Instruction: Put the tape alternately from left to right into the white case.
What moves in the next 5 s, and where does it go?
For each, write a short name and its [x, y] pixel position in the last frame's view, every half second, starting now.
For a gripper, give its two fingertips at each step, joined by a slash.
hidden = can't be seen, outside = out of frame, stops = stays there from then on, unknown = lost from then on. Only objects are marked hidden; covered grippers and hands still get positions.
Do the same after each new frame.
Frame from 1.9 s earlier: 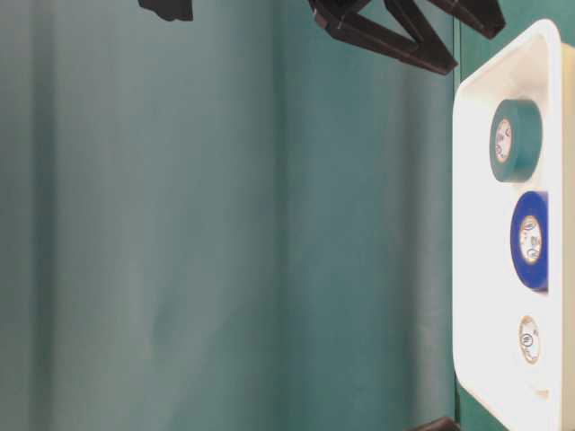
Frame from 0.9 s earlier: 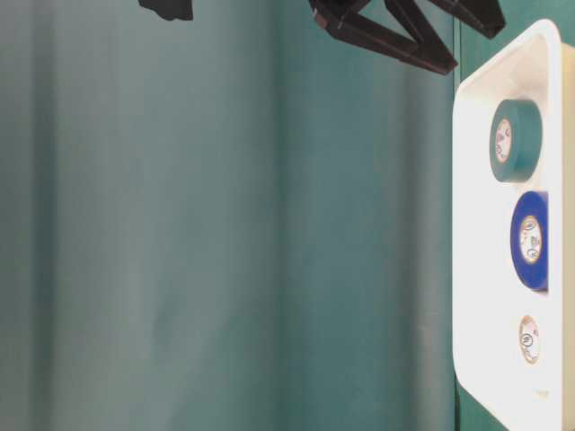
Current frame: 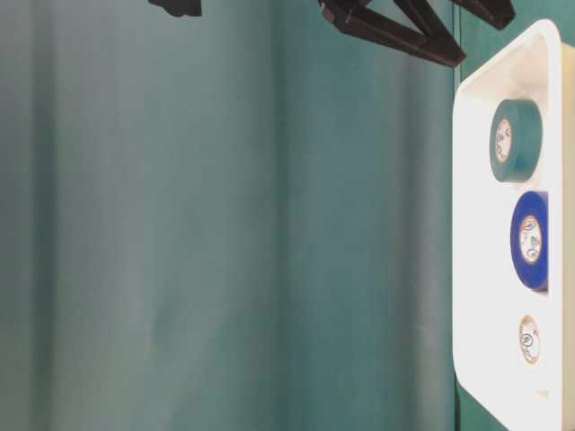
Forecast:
black tape roll: hidden hidden hidden hidden hidden hidden hidden [457, 356] [456, 327] [484, 311] [504, 289]
left gripper: outside outside outside outside outside outside outside [462, 355]/[487, 358] [463, 322]/[481, 319] [467, 317]/[488, 312] [465, 314]/[485, 310]
right gripper: [462, 60]/[510, 22] [463, 60]/[512, 21] [464, 59]/[512, 21] [464, 58]/[513, 20] [465, 57]/[515, 18] [468, 57]/[519, 18] [473, 59]/[523, 19] stops

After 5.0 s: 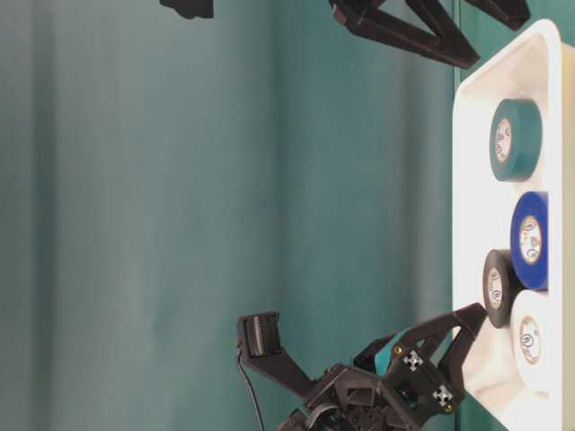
left gripper: [465, 314]/[485, 310] [449, 322]/[475, 314] [445, 357]/[485, 363] [460, 418]/[508, 429] outside outside outside outside outside outside outside
right gripper: [475, 62]/[526, 22] [475, 62]/[526, 22] [475, 62]/[526, 22] [475, 62]/[526, 22] [495, 45]/[551, 9] [516, 29]/[573, 0] [564, 14]/[573, 0] [573, 20]/[573, 0] [573, 38]/[573, 0] [573, 34]/[573, 0] [573, 38]/[573, 5]

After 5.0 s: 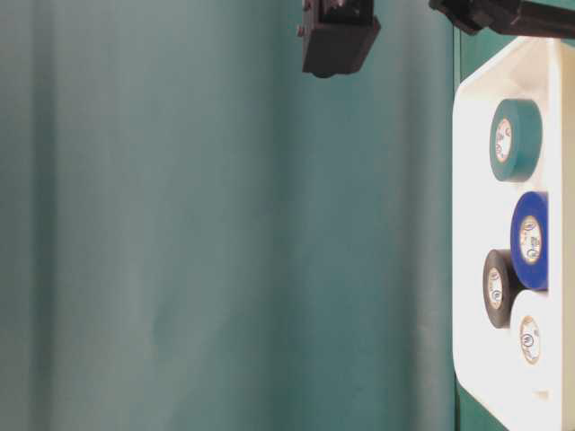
yellow tape roll: hidden hidden hidden [535, 76] [518, 84] [481, 104] [474, 120] [534, 130] [546, 132] stops
right gripper: [573, 38]/[573, 4] [573, 43]/[573, 16] [571, 50]/[573, 23] [551, 65]/[573, 39] [525, 81]/[560, 60] [489, 105]/[518, 94] [482, 123]/[508, 117] [473, 126]/[521, 117] [472, 127]/[523, 117] [476, 127]/[531, 111] [505, 111]/[561, 76]

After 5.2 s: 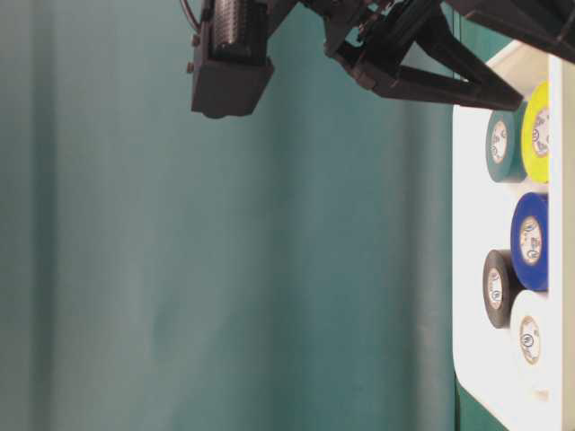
right gripper: [519, 102]/[573, 59] [530, 101]/[573, 49] [533, 96]/[573, 43] [542, 101]/[573, 43] [542, 101]/[573, 43] [544, 98]/[573, 42] [546, 97]/[573, 40] [547, 95]/[573, 38] [549, 92]/[573, 34] stops

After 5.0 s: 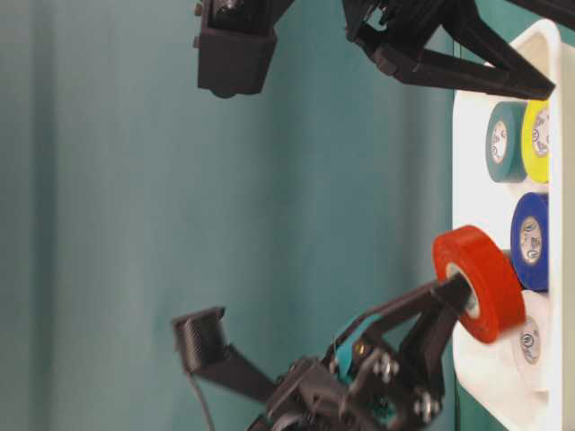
black tape roll: [504, 288] [504, 288] [504, 288] [504, 296] [503, 302] stops
red tape roll: [479, 284] [454, 246] [435, 225] [459, 222] [474, 226] [471, 238] [470, 246] stops
left gripper: [457, 283]/[469, 284] [440, 247]/[448, 248] [426, 228]/[433, 229] [431, 229]/[439, 229] [424, 245]/[440, 246] [407, 274]/[436, 275] [399, 306]/[439, 316] [424, 350]/[471, 377] [449, 382]/[500, 420] [440, 402]/[492, 428] [429, 418]/[481, 429]
right gripper: [552, 92]/[573, 32] [555, 89]/[573, 29] [559, 85]/[573, 23] [561, 84]/[573, 21] [562, 84]/[573, 21] [562, 84]/[573, 21] [562, 84]/[573, 21] [564, 81]/[573, 17] [570, 77]/[573, 11] [565, 74]/[573, 11] [535, 64]/[569, 8]

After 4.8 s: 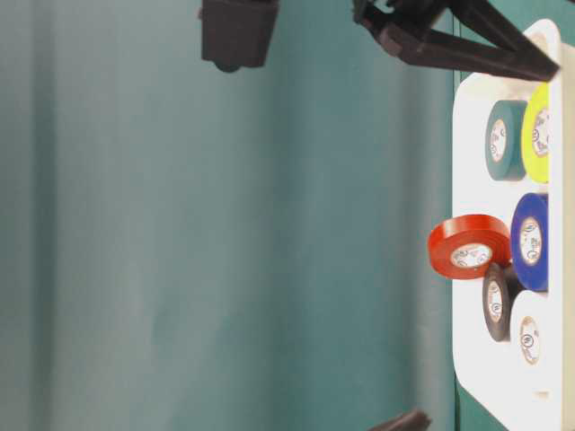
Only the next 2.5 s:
right gripper: [556, 73]/[573, 13] [503, 49]/[561, 0] [474, 29]/[528, 0] outside outside outside

